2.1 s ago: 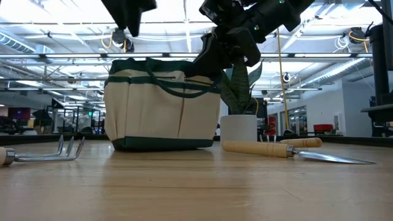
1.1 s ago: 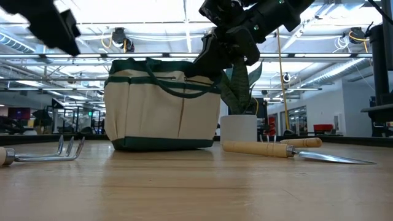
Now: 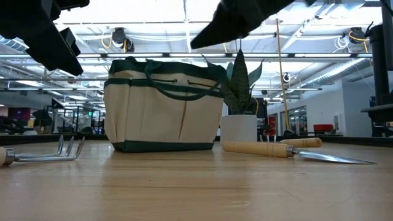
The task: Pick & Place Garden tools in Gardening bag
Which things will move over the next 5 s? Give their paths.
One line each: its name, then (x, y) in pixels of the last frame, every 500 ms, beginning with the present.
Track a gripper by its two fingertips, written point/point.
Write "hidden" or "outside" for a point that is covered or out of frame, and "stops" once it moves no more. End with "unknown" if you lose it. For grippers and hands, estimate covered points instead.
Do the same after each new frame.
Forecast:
wooden-handled trowel: (294, 152) (294, 152) (294, 152) (291, 152) (287, 151) (283, 150) (260, 93) hidden hidden hidden (179, 66)
robot's left gripper: (79, 72)/(68, 58) (81, 72)/(70, 59) (82, 70)/(71, 56) (84, 68)/(73, 53) (96, 59)/(87, 43) (99, 61)/(90, 45) (116, 48)/(107, 32) (147, 43)/(144, 35) (139, 67)/(133, 60) (131, 72)/(130, 72) (132, 70)/(131, 70)
robot's right gripper: (192, 48)/(192, 48) (257, 83)/(258, 84) (273, 114)/(275, 116) (262, 114)/(261, 119) (263, 157)/(262, 157) (267, 159)/(266, 158) (241, 93)/(240, 94) outside (173, 0)/(175, 3) (166, 32)/(169, 33) (166, 50)/(172, 49)

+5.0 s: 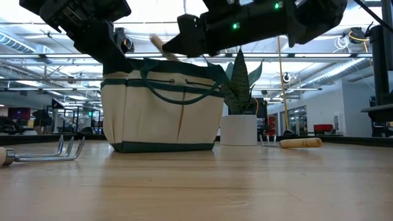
wooden-handled trowel: (179, 66) (175, 75) (172, 85) stops
robot's left gripper: (132, 70)/(131, 70) (133, 71)/(132, 71) (139, 69)/(139, 69) (143, 69)/(143, 69) (136, 72)/(136, 72) (137, 73)/(136, 71) (136, 72)/(132, 64) (134, 36)/(128, 19) (133, 25)/(128, 9) stops
robot's right gripper: (166, 50)/(172, 49) (165, 50)/(174, 49) (157, 70)/(161, 68) (158, 82)/(161, 77) (163, 63)/(167, 59) (185, 27)/(189, 28) (209, 35)/(212, 39) (234, 67)/(237, 67) (276, 119)/(284, 119) (295, 142)/(304, 141) (302, 149)/(304, 148)

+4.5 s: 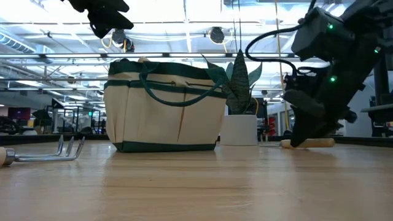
thin-pronged hand rake: (297, 142) (295, 139) (270, 101) (218, 35) (195, 51) (192, 49) (189, 59) (185, 61) (184, 61) (183, 61) (177, 59)
robot's left gripper: (133, 26)/(128, 9) (133, 26)/(128, 9) (132, 28)/(126, 12) (133, 39)/(131, 28) (137, 78)/(140, 74) (140, 68)/(145, 63) (145, 91)/(149, 87) (153, 75)/(153, 74) (151, 73)/(151, 70) (150, 93)/(150, 89) (162, 79)/(162, 79)
robot's right gripper: (295, 142)/(304, 141) (302, 149)/(304, 148) (264, 102)/(265, 101) (221, 36)/(221, 32) (204, 53)/(202, 48) (203, 48)/(201, 44) (201, 57)/(199, 53) (196, 58)/(194, 54) (195, 61)/(193, 57) (195, 62)/(193, 57) (187, 61)/(186, 56)

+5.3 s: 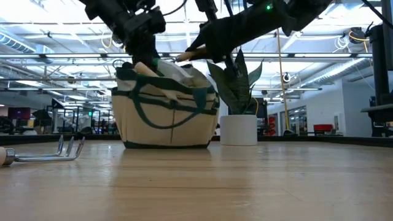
beige and green gardening bag: (165, 108) (165, 110) (165, 110) (165, 110) (165, 110) (165, 110) (164, 110) (160, 110) stops
wooden-handled trowel: (165, 89) (167, 86) (167, 86) (167, 87) (167, 87) (167, 87) (166, 87) (161, 86) (158, 86) stops
thin-pronged hand rake: (179, 59) (186, 71) (178, 85) (177, 88) (177, 88) (175, 89) (173, 91) (173, 98) hidden hidden hidden
white and green spray bottle: (175, 74) (185, 76) (183, 77) (182, 78) (182, 78) (180, 78) (177, 78) (172, 80) (169, 81) stops
robot's left gripper: (166, 71)/(166, 71) (161, 83)/(162, 83) (161, 83)/(161, 83) (160, 84)/(160, 84) (162, 83)/(162, 82) (162, 83)/(162, 83) (162, 83)/(162, 82) (163, 82)/(163, 82) (163, 82)/(163, 82) (162, 72)/(162, 70) (141, 52)/(140, 49)
robot's right gripper: (190, 58)/(188, 53) (195, 70)/(191, 65) (193, 71)/(187, 57) (201, 66)/(199, 56) (198, 75)/(197, 73) (196, 68)/(196, 68) (191, 70)/(191, 70) (197, 85)/(197, 85) (197, 73)/(197, 73) (196, 71)/(197, 64) (183, 62)/(186, 55)

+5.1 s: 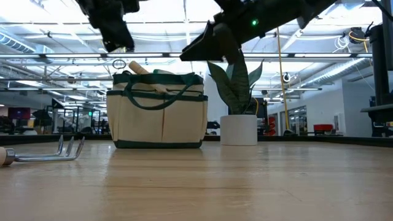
robot's left gripper: (134, 48)/(133, 45) (75, 79)/(75, 76) (43, 81)/(42, 77) (50, 79)/(49, 76) (41, 77)/(39, 73) (39, 69)/(35, 64) (46, 70)/(43, 66) (54, 129)/(52, 128) (58, 116)/(55, 112) (32, 117)/(30, 112) (56, 137)/(54, 135)
robot's right gripper: (182, 59)/(184, 53) (182, 55)/(184, 50) (182, 56)/(184, 50) (182, 56)/(184, 51) (180, 53)/(182, 51) (177, 46)/(178, 48) (176, 45)/(178, 47) (177, 46)/(178, 48) (178, 48)/(179, 50) (182, 55)/(182, 56) (183, 57)/(183, 57)

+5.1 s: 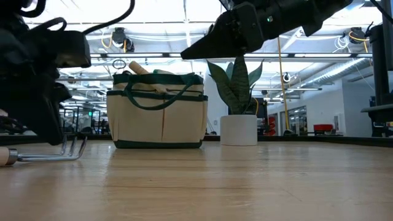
three-pronged hand cultivator: (28, 154) (29, 154) (33, 154) (33, 154) (33, 154) (33, 154) (33, 154) (31, 155) (31, 155) (64, 142) (119, 122)
robot's left gripper: (57, 145)/(54, 145) (61, 143)/(57, 144) (67, 145)/(62, 145) (68, 132)/(62, 132) (73, 119)/(67, 116) (64, 128)/(44, 114) outside outside outside (26, 156)/(24, 153) (110, 63)/(109, 60)

